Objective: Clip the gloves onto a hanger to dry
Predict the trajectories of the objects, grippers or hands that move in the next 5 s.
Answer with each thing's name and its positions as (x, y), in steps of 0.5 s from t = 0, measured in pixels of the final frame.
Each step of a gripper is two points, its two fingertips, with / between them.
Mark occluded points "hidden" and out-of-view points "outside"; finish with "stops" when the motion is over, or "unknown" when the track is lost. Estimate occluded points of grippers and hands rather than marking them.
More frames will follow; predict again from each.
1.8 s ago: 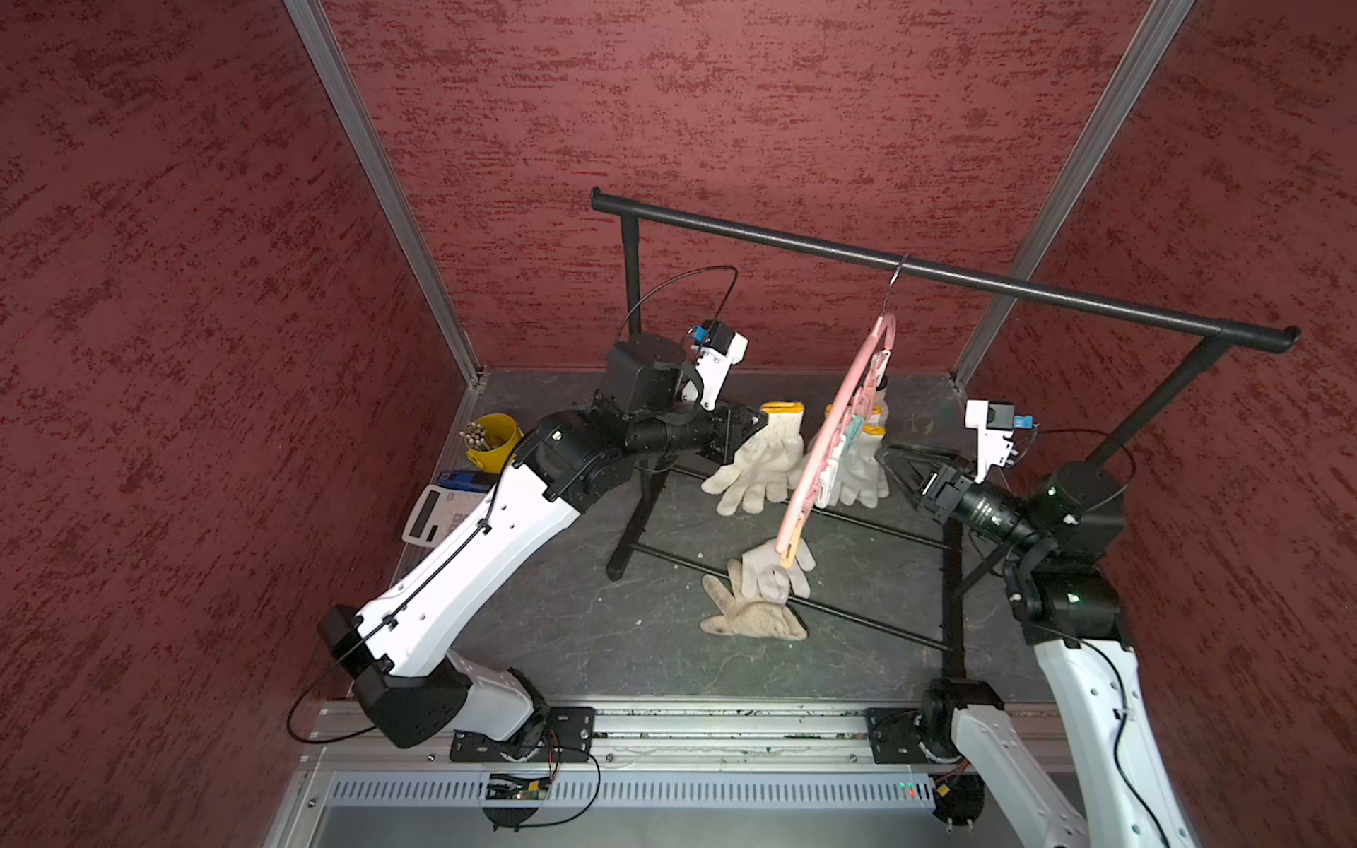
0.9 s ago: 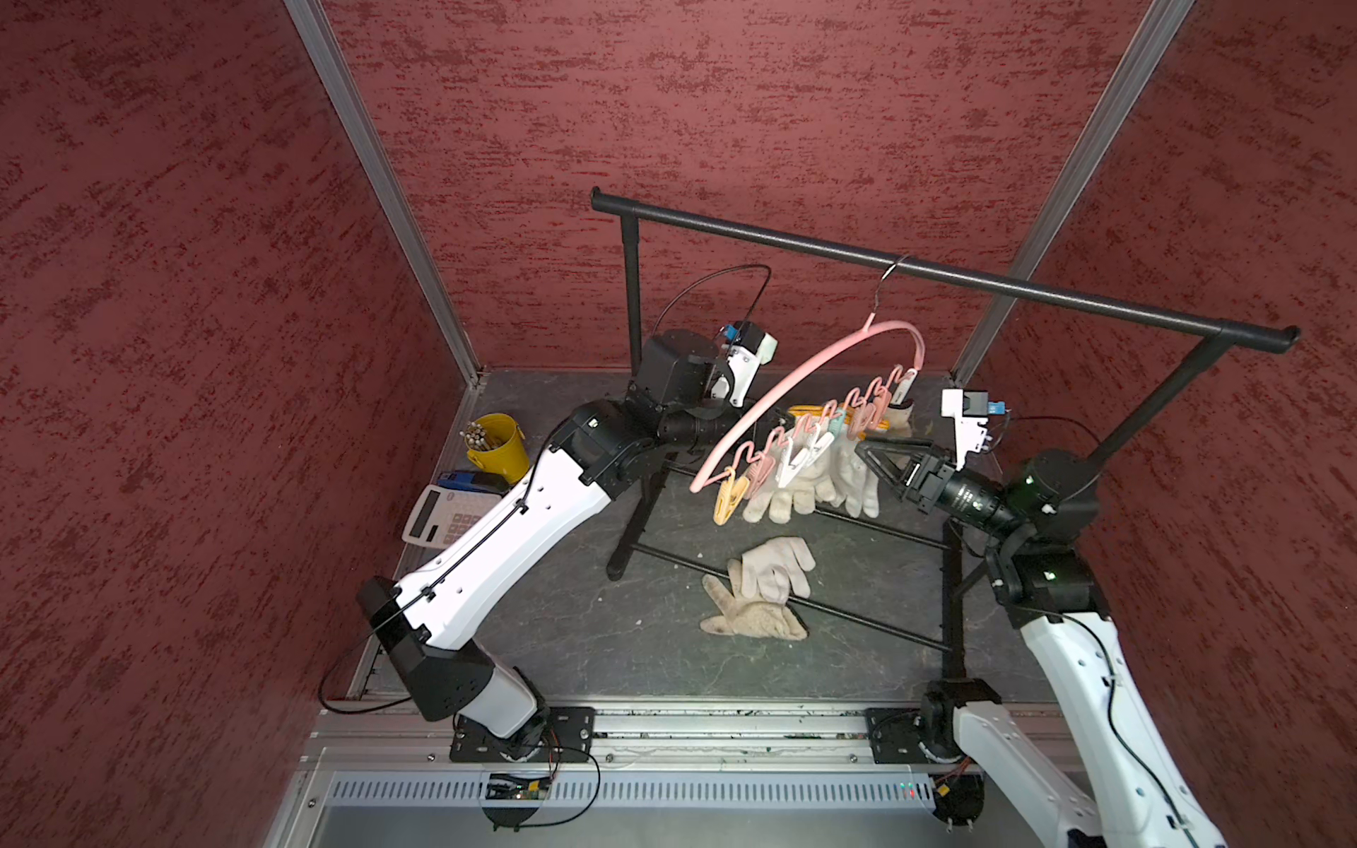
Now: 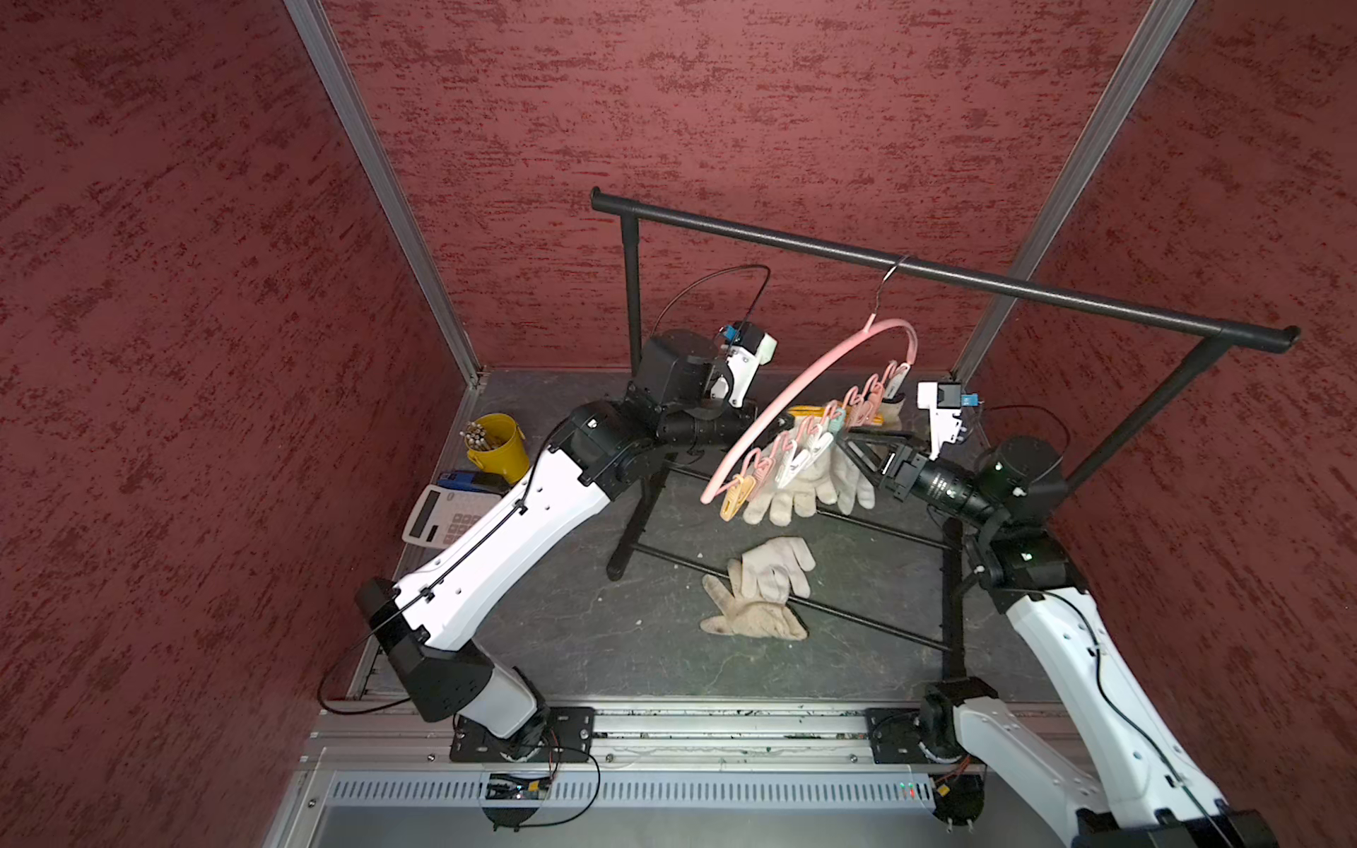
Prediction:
pink clip hanger: (816, 411) (830, 417) (844, 425) (854, 430) (858, 430) (850, 428) (844, 426) (830, 417) (827, 413) (838, 412) (836, 405)
white glove with yellow cuff: (787, 469) (784, 467) (784, 469) (782, 471) (779, 472) (778, 473) (774, 483) (791, 506) (807, 514) (811, 507) (808, 501)
robot's left gripper: (791, 422)/(792, 422) (792, 423)/(793, 424) (791, 427)/(792, 427) (788, 426)/(790, 427) (787, 426)/(788, 426) (787, 426)/(788, 427) (784, 439)/(785, 440) (790, 463)/(791, 463) (809, 478)/(810, 478) (816, 461)/(817, 462) (817, 458)/(818, 458)
robot's right gripper: (840, 436)/(849, 432) (826, 431)/(836, 428) (826, 422)/(835, 418) (828, 416)/(836, 411) (818, 418)/(827, 411) stops

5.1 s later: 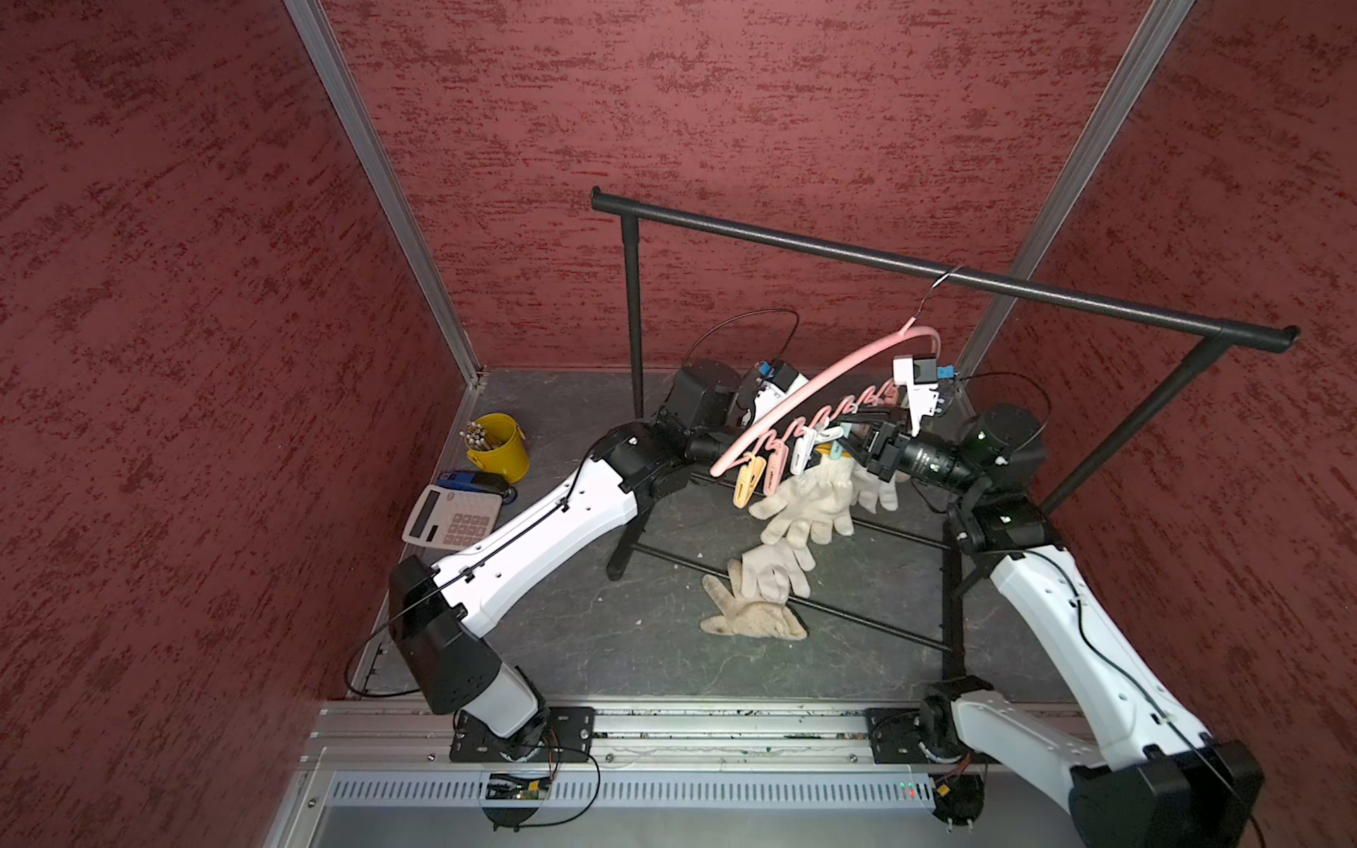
pink clip hanger: (833, 403) (831, 401) (852, 418) (886, 434) (890, 440) (909, 450) (923, 453) (931, 450) (944, 443) (947, 437) (954, 433)
white glove with yellow cuff: (808, 500) (799, 496) (814, 485) (840, 500) (837, 491) (848, 500) (860, 508) stops
robot's left gripper: (818, 459)/(819, 459) (825, 452)/(826, 453) (816, 447)/(824, 452) (750, 433)/(779, 447) (679, 462)/(707, 460) (696, 582)/(723, 562) (733, 580)/(765, 573) (759, 599)/(793, 610) (753, 615)/(784, 626) (759, 614)/(780, 620) (766, 618)/(768, 618)
robot's right gripper: (822, 418)/(824, 414) (822, 418)/(824, 414) (820, 426)/(828, 417) (857, 449)/(877, 443) (921, 488)/(944, 499) (911, 531)/(926, 552) (890, 553)/(904, 574) (897, 546)/(912, 568) stops

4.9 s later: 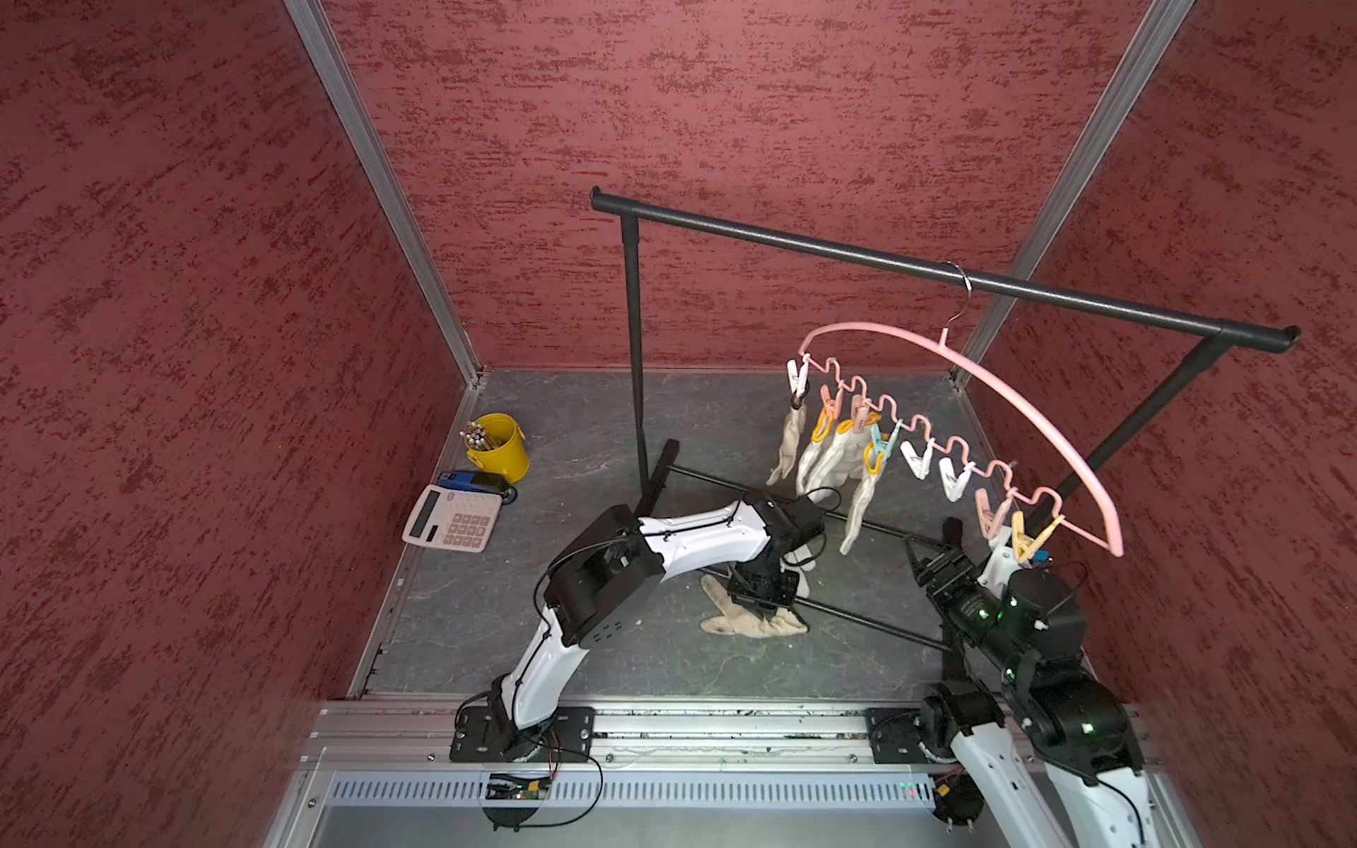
pink clip hanger: (954, 432) (954, 435) (952, 435) (949, 438) (948, 439) (949, 439) (937, 447) (937, 447) (918, 449) (911, 448) (903, 447)
white glove with yellow cuff: (861, 498) (869, 505) (857, 500) (857, 505) (859, 502) (865, 489) (842, 488) (852, 479) (831, 485) stops
beige glove with red trim: (753, 611) (759, 611) (738, 536) (765, 532) (771, 526) (745, 516) (749, 528) (751, 534) stops
robot's left gripper: (766, 618)/(770, 619) (762, 599)/(764, 600) (735, 532)/(736, 531) (759, 516)/(760, 515) (763, 521)/(763, 520) (738, 500)/(739, 499) (736, 523)/(737, 522) (745, 531)/(745, 530) stops
robot's right gripper: (904, 539)/(919, 561) (888, 542)/(902, 560) (855, 560)/(862, 572) (849, 561)/(849, 568) (839, 548)/(840, 552) (806, 546)/(808, 547) (783, 530)/(787, 526) (778, 520)/(783, 516) stops

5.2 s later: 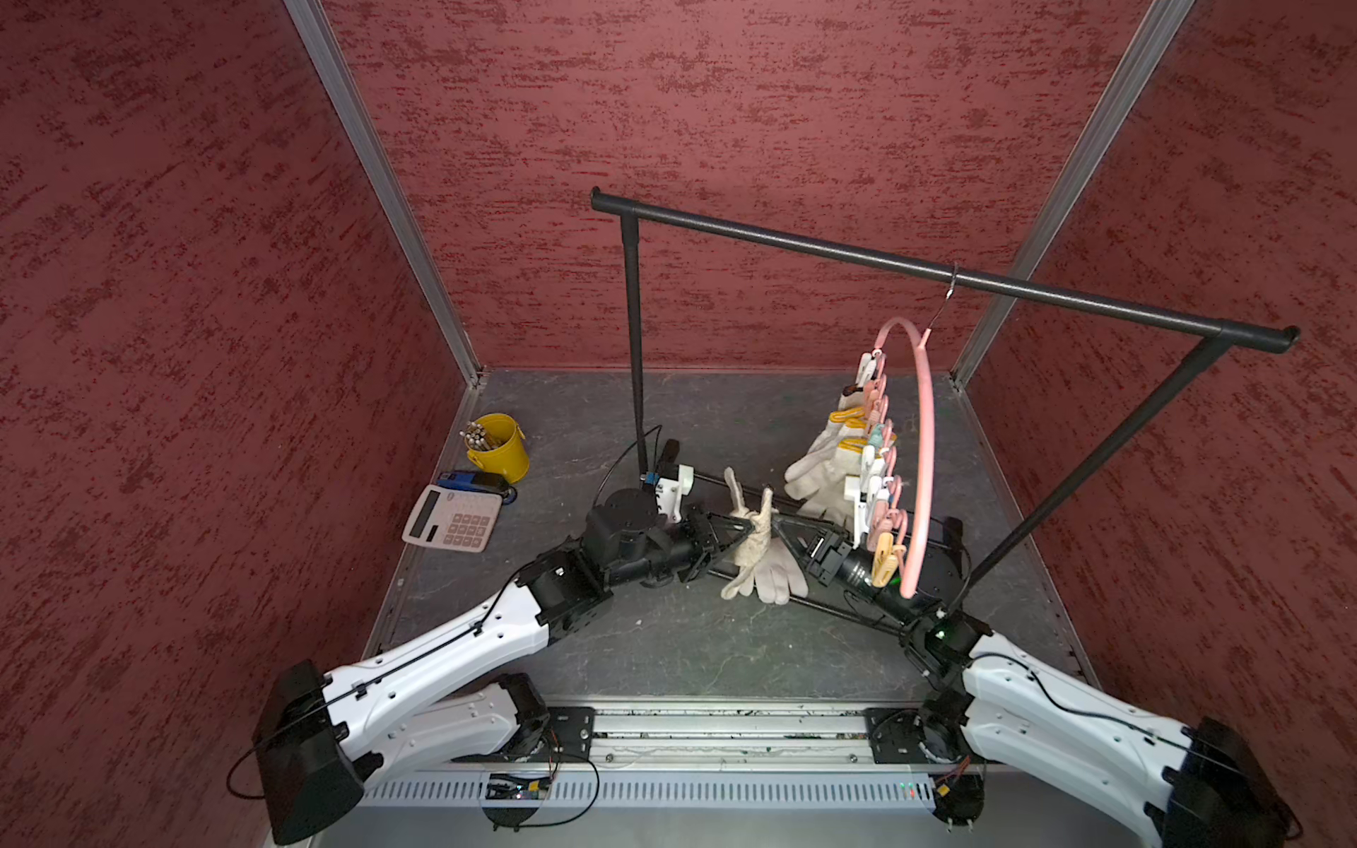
pink clip hanger: (899, 447) (897, 443) (885, 438) (878, 435) (866, 427) (861, 422) (857, 416) stops
beige glove with red trim: (751, 541) (754, 532) (758, 533) (761, 534) (764, 538) (755, 549) (759, 579) (763, 584) (759, 579) (754, 572) (745, 540)
robot's left gripper: (752, 529)/(752, 528) (746, 522)/(747, 521) (755, 528)/(755, 527) (755, 530)/(755, 529) (749, 529)/(750, 528) (725, 510)/(743, 511) (744, 510)/(756, 549) (754, 514)/(756, 545) (768, 548)/(768, 558) (767, 546)/(767, 548) (754, 514)/(755, 515)
robot's right gripper: (771, 520)/(774, 517) (776, 528)/(779, 523) (773, 526)/(774, 520) (775, 521)/(776, 515) (783, 518)/(783, 517) (785, 524)/(785, 524) (781, 552)/(781, 551) (780, 561)/(780, 560) (783, 559)/(783, 559) (790, 548)/(791, 542) (849, 484)/(855, 481)

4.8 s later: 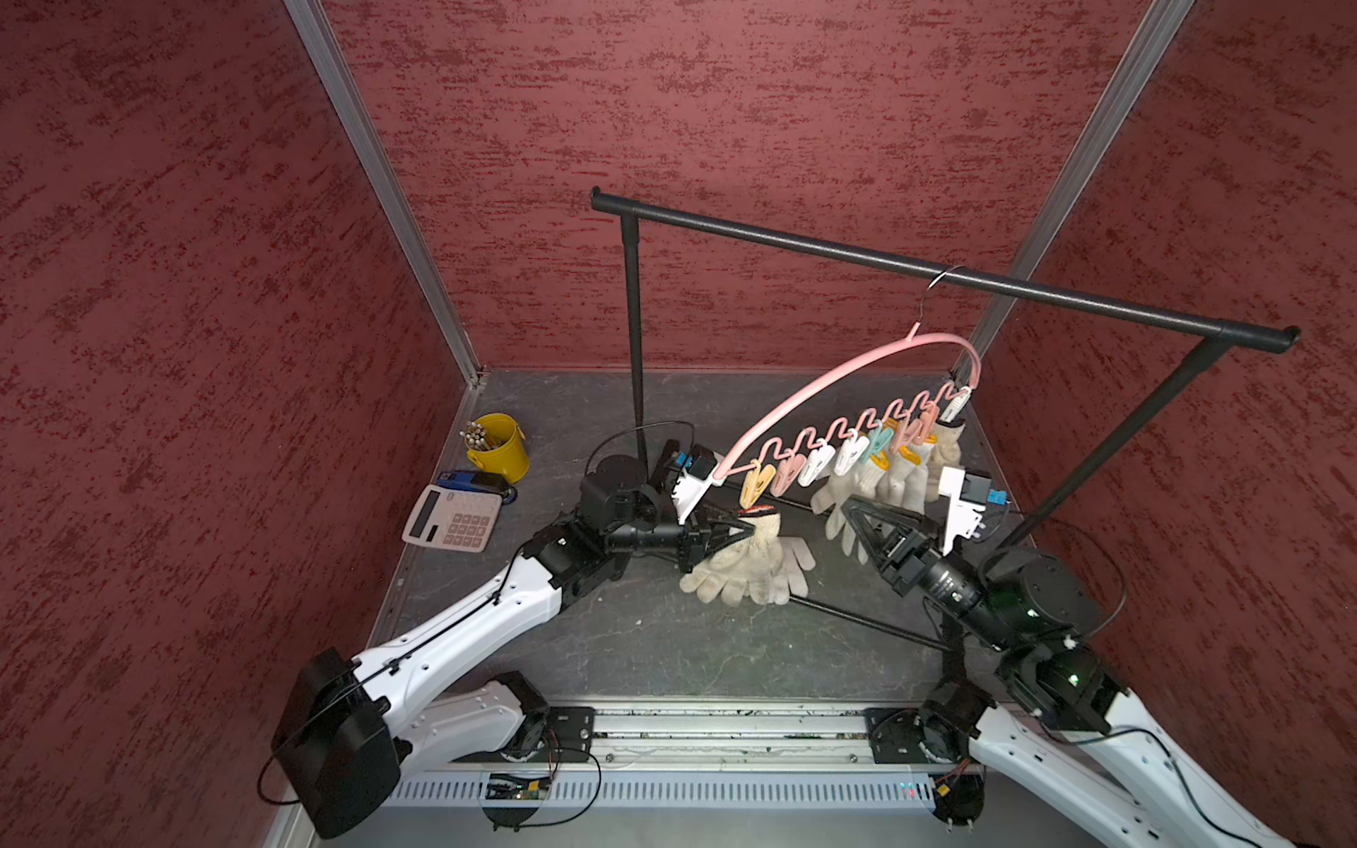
pink clip hanger: (852, 407) (852, 405) (855, 411) (856, 411) (863, 409) (880, 407) (895, 418) (909, 427) stops
white glove with yellow cuff: (848, 496) (842, 502) (852, 505) (852, 493) (857, 491) (871, 502) (884, 517) (893, 522) stops
beige glove with red trim: (738, 560) (757, 511) (772, 505) (778, 502) (783, 500) (784, 505) stops
robot's left gripper: (753, 529)/(753, 530) (774, 476)/(775, 477) (792, 462)/(792, 463) (795, 460)/(795, 462) (803, 454)/(803, 455) (812, 472)/(812, 473) stops
robot's right gripper: (842, 506)/(845, 502) (842, 468)/(854, 467) (832, 461)/(849, 462) (837, 435)/(854, 436) (835, 430)/(850, 429) (841, 431)/(850, 430) (855, 438)/(872, 436) (860, 448)/(876, 446) (845, 455)/(860, 453) (862, 470)/(881, 468) (853, 462)/(875, 460)

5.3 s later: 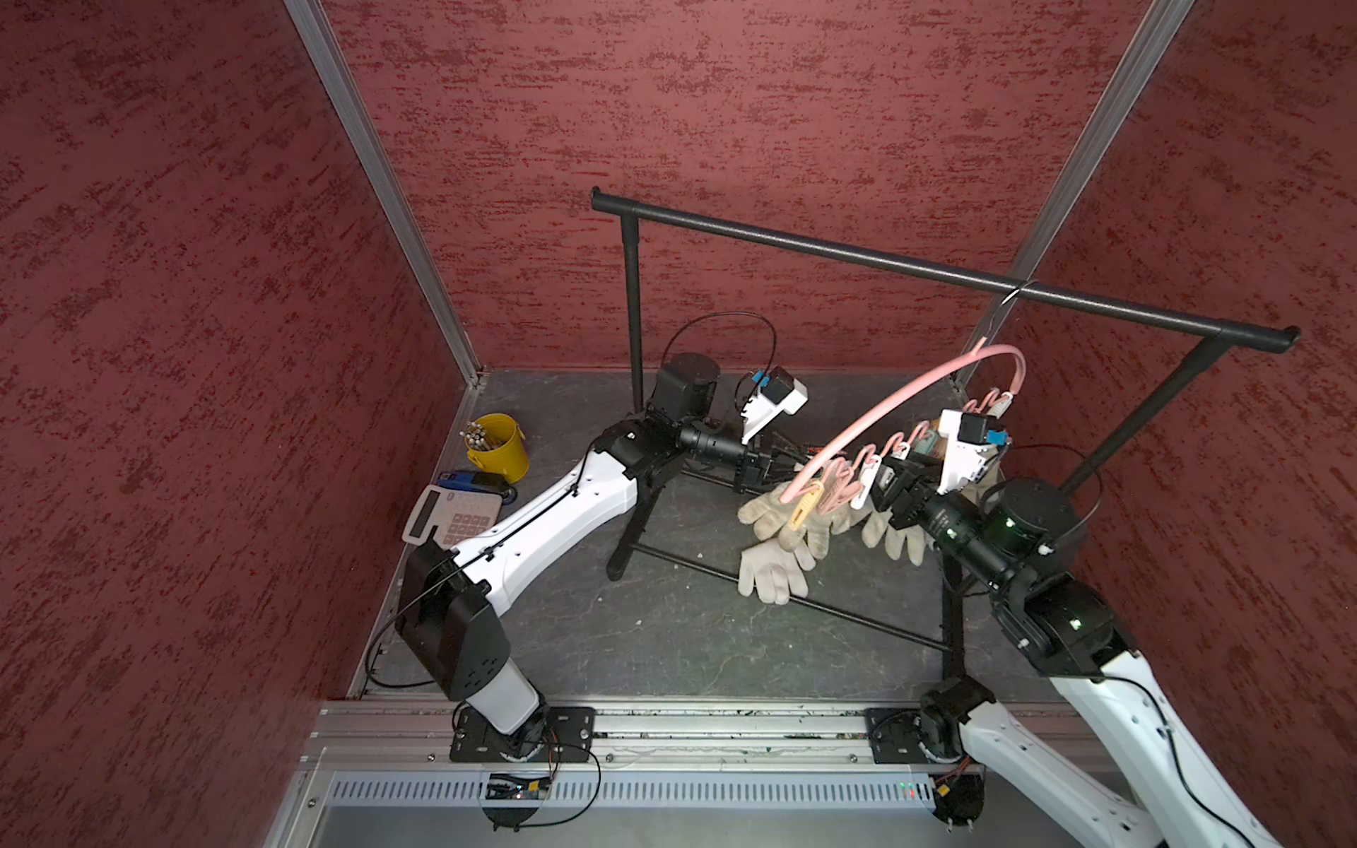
beige glove with red trim: (787, 511) (798, 519) (813, 529) (826, 536) (833, 535) (836, 536) (837, 539) (839, 544) (842, 550) stops
robot's left gripper: (820, 470)/(820, 472) (821, 469)/(821, 470) (834, 489)/(834, 490) (850, 504)/(850, 505) (858, 499)/(858, 500) (864, 492)/(864, 493) (865, 499)/(865, 500) (864, 506)/(864, 507) (868, 509)/(868, 510) stops

